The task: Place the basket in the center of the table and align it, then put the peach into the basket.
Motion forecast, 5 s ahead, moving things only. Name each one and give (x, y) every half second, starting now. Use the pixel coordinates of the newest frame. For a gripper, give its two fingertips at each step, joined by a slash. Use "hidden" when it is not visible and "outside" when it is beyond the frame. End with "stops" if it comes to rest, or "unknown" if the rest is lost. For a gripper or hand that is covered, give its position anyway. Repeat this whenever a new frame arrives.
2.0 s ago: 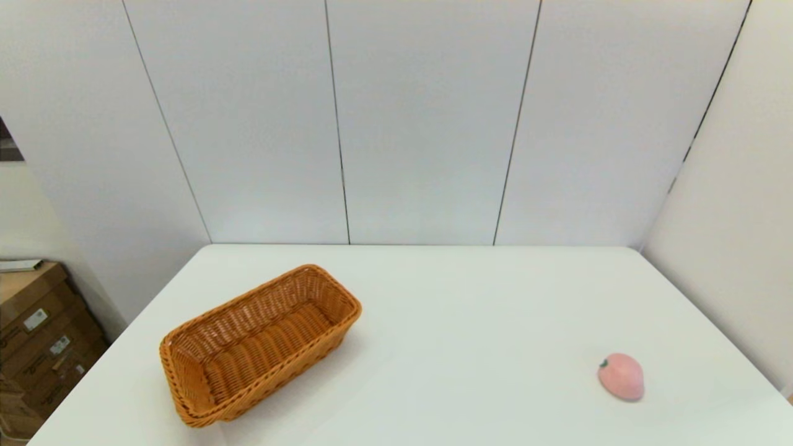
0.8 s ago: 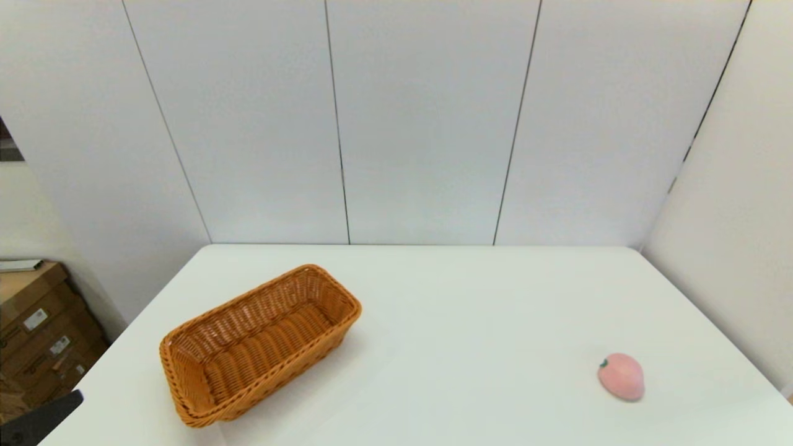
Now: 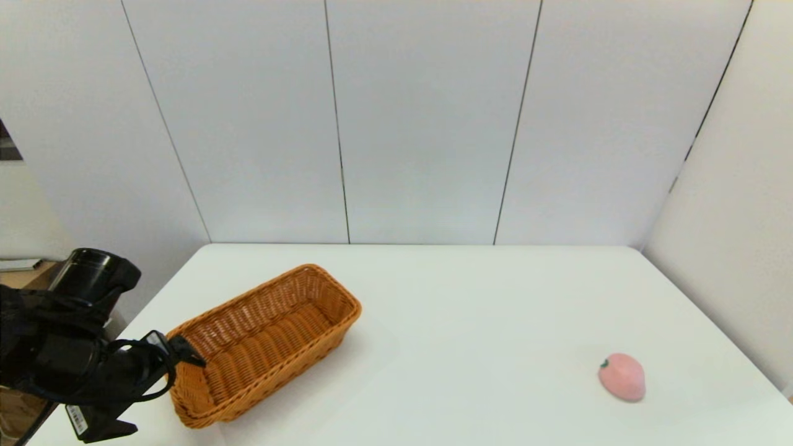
brown wicker basket: (260, 344) (260, 344) (259, 342) (258, 338) (256, 334) (277, 308) (358, 310) (411, 330) (424, 352) (438, 374) (442, 381)
left gripper: (204, 364)/(136, 429) (218, 365)/(158, 429) (218, 371)/(170, 422) (210, 380)/(179, 412) (202, 389)/(187, 401) (220, 355)/(207, 364) (275, 342)/(260, 349) (316, 351)/(302, 355) (335, 365)/(323, 369) (354, 379)/(344, 383) (358, 385)/(348, 388)

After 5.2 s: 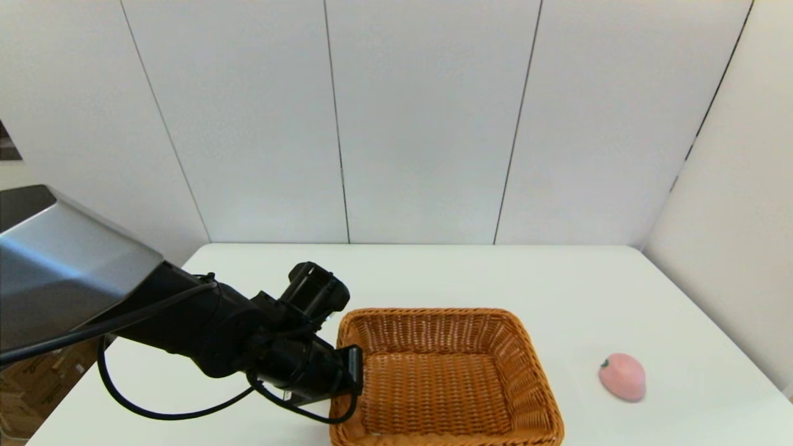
left gripper: (359, 387)/(349, 390) (369, 390)/(345, 394) (371, 360)/(326, 374) (321, 291)/(261, 307) (180, 270)/(104, 276) outside outside outside outside outside outside
right gripper: outside outside outside outside outside outside outside outside (748, 436)/(792, 415) (671, 408)/(726, 386) (603, 373)/(658, 351)

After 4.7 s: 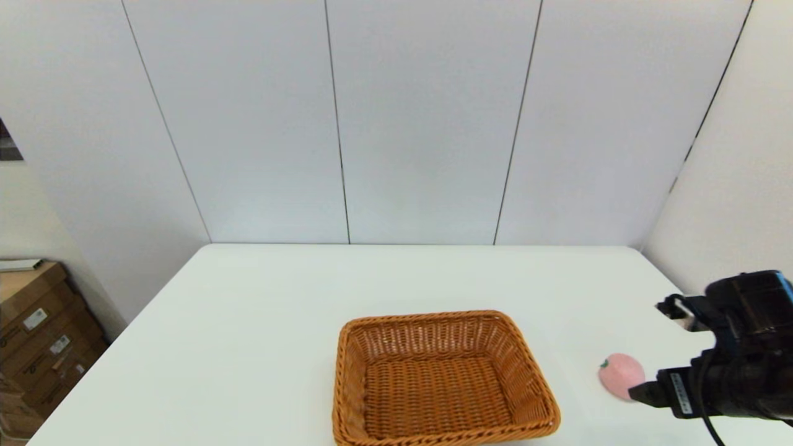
pink peach: (622, 377) (622, 377) (622, 377) (623, 373) (618, 348) (556, 303) (507, 330) (483, 349) (478, 355) (479, 363) (482, 373)
right gripper: (628, 393)/(689, 369) (590, 364)/(642, 342) (592, 367)/(640, 345) (606, 364)/(635, 349) (609, 338)/(638, 328) (550, 295)/(581, 291) (501, 322)/(531, 316) (475, 341)/(504, 332) (467, 348)/(501, 335) (475, 331)/(520, 316) (518, 312)/(578, 295)

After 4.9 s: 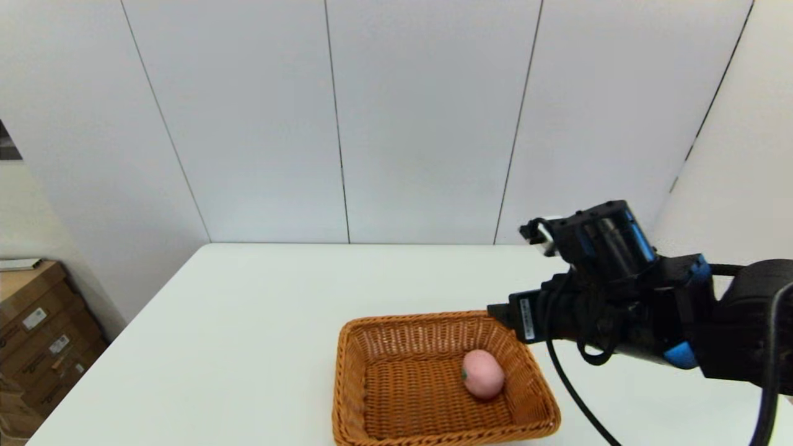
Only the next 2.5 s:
right gripper: (487, 308)/(541, 294) (604, 321)/(676, 297) (744, 370)/(772, 342) outside outside outside

